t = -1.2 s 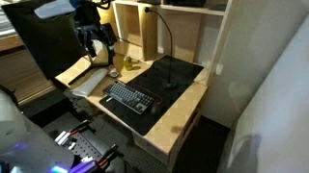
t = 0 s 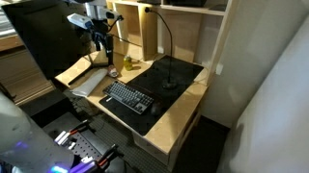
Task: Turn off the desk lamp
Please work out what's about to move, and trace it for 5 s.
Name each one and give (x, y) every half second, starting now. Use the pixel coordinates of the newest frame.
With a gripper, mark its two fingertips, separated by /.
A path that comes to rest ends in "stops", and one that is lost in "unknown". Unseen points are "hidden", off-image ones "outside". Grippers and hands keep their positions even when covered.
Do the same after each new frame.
gripper: (109, 56)/(100, 51) (115, 65)/(110, 58) (115, 65)/(111, 57) (126, 65)/(126, 56) (129, 66)/(131, 57) (135, 66)/(138, 58) (137, 64)/(143, 57) (146, 61)/(153, 55) (147, 58)/(155, 52) (147, 57)/(156, 52) (147, 59)/(156, 55)

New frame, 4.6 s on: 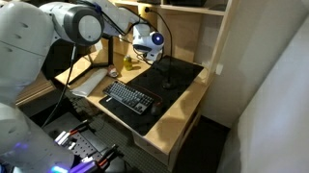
gripper: (147, 57)/(156, 52) (147, 59)/(156, 55) (146, 62)/(156, 58) (145, 63)/(155, 60) (145, 63)/(155, 60) (146, 64)/(156, 60) (149, 66)/(159, 63) (149, 66)/(159, 63) (148, 71)/(156, 67) (149, 71)/(155, 67) (152, 69)/(154, 68)

